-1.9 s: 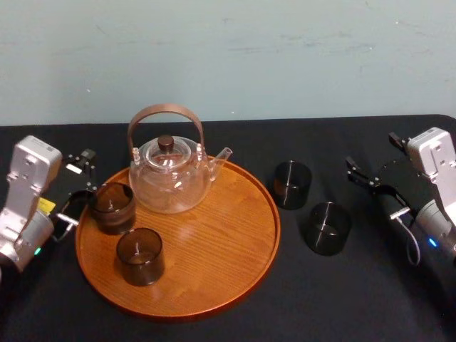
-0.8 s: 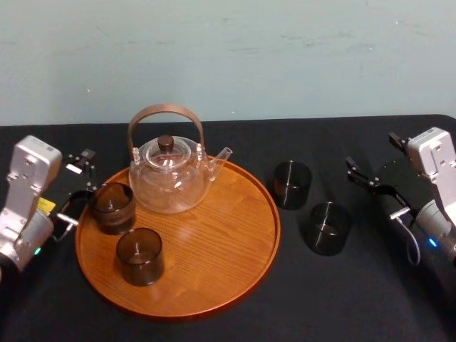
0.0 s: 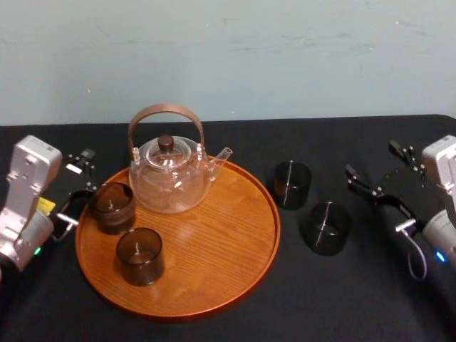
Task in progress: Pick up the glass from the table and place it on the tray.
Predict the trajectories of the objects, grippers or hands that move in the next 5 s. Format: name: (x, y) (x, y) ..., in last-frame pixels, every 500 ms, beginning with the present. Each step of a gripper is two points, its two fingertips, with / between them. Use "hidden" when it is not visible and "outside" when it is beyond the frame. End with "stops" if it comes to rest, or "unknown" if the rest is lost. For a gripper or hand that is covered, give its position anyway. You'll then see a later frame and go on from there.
smoky glass cup: (328, 229) (328, 229) (328, 229) (328, 229) (328, 229) (328, 229) (327, 228) (327, 227) (328, 226) (315, 220) (272, 229)
robot's right gripper: (350, 166)/(391, 145) (332, 200)/(371, 179) (319, 221)/(356, 201) (329, 227)/(365, 209) (326, 236)/(362, 219) (319, 236)/(354, 219) (309, 231)/(342, 213) (307, 230)/(339, 213) (308, 229)/(338, 213) (293, 224)/(323, 204) (250, 237)/(277, 212)

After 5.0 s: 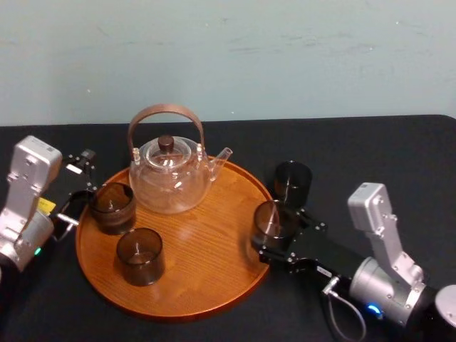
smoky glass cup: (274, 229) (245, 237) (225, 244) (218, 249) (211, 254) stops
robot's right gripper: (253, 236)/(281, 211) (220, 244)/(246, 217) (199, 255)/(224, 227) (189, 263)/(214, 234) (188, 268)/(212, 239) (188, 269)/(214, 237) (196, 255)/(223, 221) (237, 236)/(268, 205) (311, 217)/(345, 197) (319, 201)/(353, 184) (296, 197)/(327, 180)

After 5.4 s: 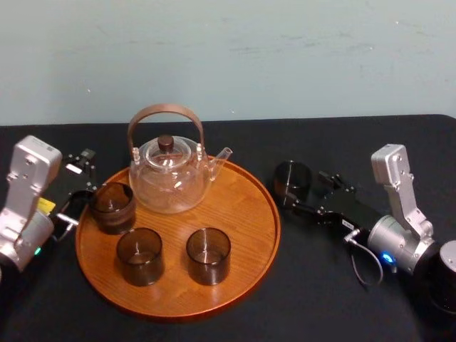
smoky glass cup: (291, 185) (292, 183) (292, 181) (292, 180) (292, 178) (282, 175) (269, 177) (252, 191) (245, 193) (241, 195) (240, 198)
robot's right gripper: (289, 193)/(319, 175) (283, 184)/(312, 167) (275, 180)/(303, 162) (277, 179)/(303, 163) (277, 177)/(303, 161) (266, 173)/(292, 154) (252, 181)/(277, 158) (236, 195)/(259, 171) (229, 196)/(252, 172) (224, 200)/(247, 176) (224, 200)/(249, 174)

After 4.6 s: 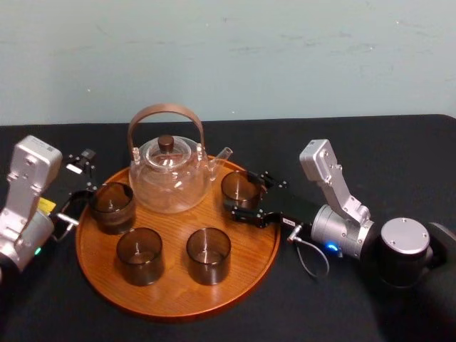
robot's right gripper: (225, 199)/(247, 176) (224, 200)/(249, 174) (227, 193)/(253, 166) (253, 174)/(283, 147) (301, 172)/(335, 150) (321, 181)/(356, 162) stops

